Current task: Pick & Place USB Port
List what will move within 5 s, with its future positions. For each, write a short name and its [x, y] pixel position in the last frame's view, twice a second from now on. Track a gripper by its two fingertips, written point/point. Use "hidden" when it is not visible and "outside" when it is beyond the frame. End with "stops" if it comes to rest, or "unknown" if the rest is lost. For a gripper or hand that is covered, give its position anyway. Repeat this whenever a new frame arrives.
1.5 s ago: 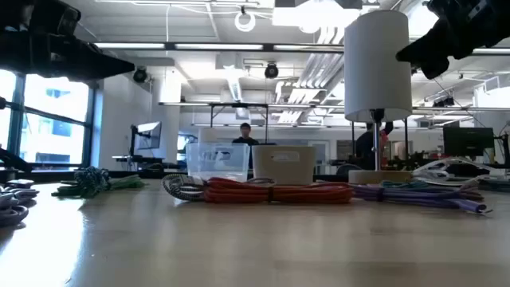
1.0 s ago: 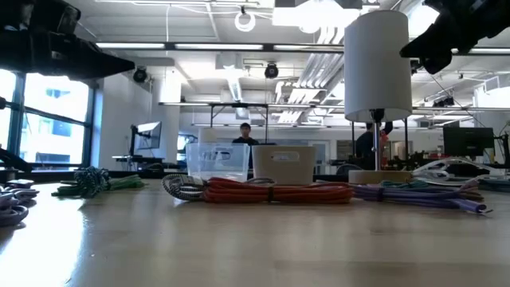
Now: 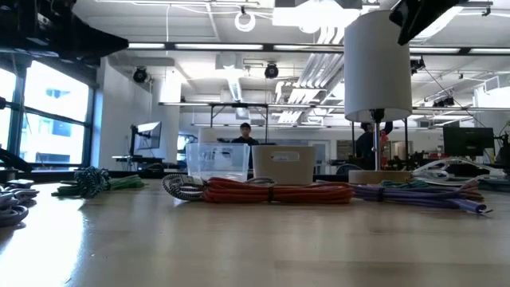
teal coiled cable: [405, 186] [405, 186] [405, 186] [405, 186] [404, 186] [379, 147] [339, 81] [299, 16] hidden hidden hidden
robot's left gripper: [126, 34]/[126, 34] [125, 10]/[125, 10] [124, 18]/[124, 18] [122, 15]/[121, 15] [124, 21]/[124, 21] [124, 21]/[124, 21] [126, 1]/[125, 0] outside outside outside outside
robot's right gripper: [409, 36]/[400, 44] [420, 80]/[402, 87] [415, 127]/[395, 130] [426, 172]/[406, 171] [408, 189]/[390, 185] [410, 199]/[403, 197] [388, 166]/[387, 165] outside outside outside outside

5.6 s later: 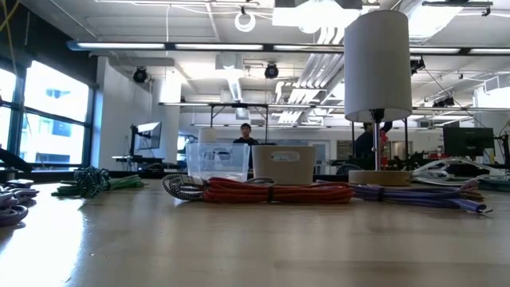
teal coiled cable: hidden [219, 6] [197, 56] [201, 88] [205, 120] [209, 139] [212, 148] [215, 157] stops
robot's left gripper: outside outside [202, 29]/[201, 29] [206, 69]/[206, 70] [211, 110]/[211, 111] [217, 118]/[213, 120] [212, 109]/[208, 111] outside outside outside outside
robot's right gripper: outside outside outside outside outside outside outside outside outside [450, 59]/[427, 70] [462, 145]/[434, 147]

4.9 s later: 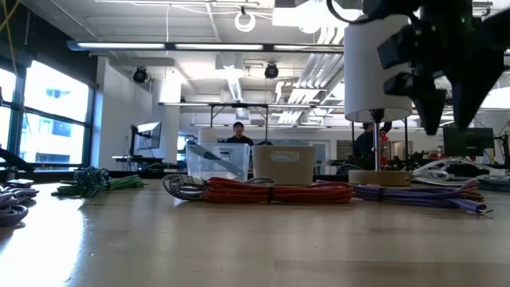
light pink coiled cable: [466, 190] [466, 190] [466, 190] [465, 191] [456, 188] [335, 76] [312, 81] [288, 86] [284, 106] hidden hidden
robot's right gripper: [460, 131]/[432, 136] [468, 171]/[438, 171] [457, 188]/[432, 187] [467, 209]/[445, 206] [452, 204]/[450, 204] [358, 90]/[357, 90] [317, 66]/[318, 67] [293, 93]/[294, 94] [291, 116]/[292, 116] [287, 124]/[296, 125] [270, 100]/[281, 106]

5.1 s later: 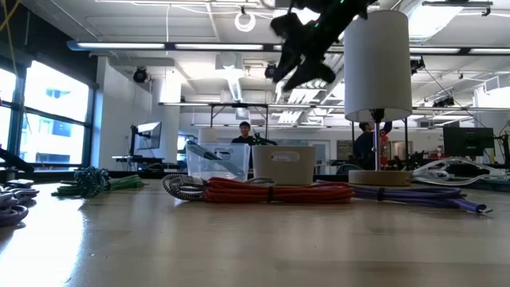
magenta braided cable: hidden hidden hidden hidden hidden hidden hidden hidden [500, 212] [493, 165] hidden
robot's right gripper: [273, 83]/[282, 91] [346, 4]/[347, 17] outside outside [499, 73]/[476, 78] outside outside outside outside outside [480, 18]/[478, 19]

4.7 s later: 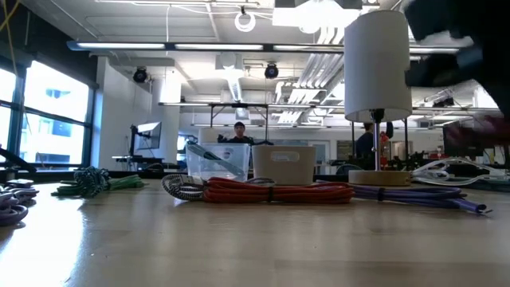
magenta braided cable: [488, 134] hidden hidden hidden hidden hidden hidden hidden hidden [280, 3] [277, 5]

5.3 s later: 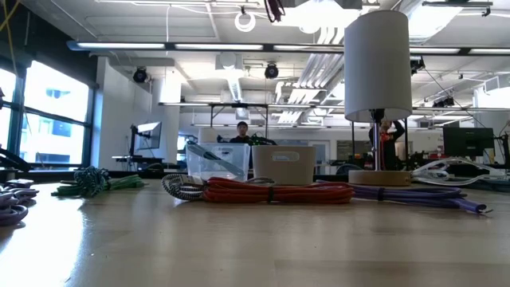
teal coiled cable: [215, 159] [215, 159] [215, 159] [215, 159] [215, 159] [214, 159] [211, 172] stops
magenta braided cable: [274, 6] [233, 12] [210, 54] [205, 99] [207, 124] [208, 130] [207, 134] [212, 147] [216, 159] [221, 172] [222, 173]
robot's left gripper: outside outside [221, 20]/[220, 20] [221, 82]/[219, 82] [219, 108]/[217, 108] [218, 117]/[215, 117] [218, 120]/[212, 120] [222, 104]/[217, 105] [225, 32]/[220, 31] outside outside

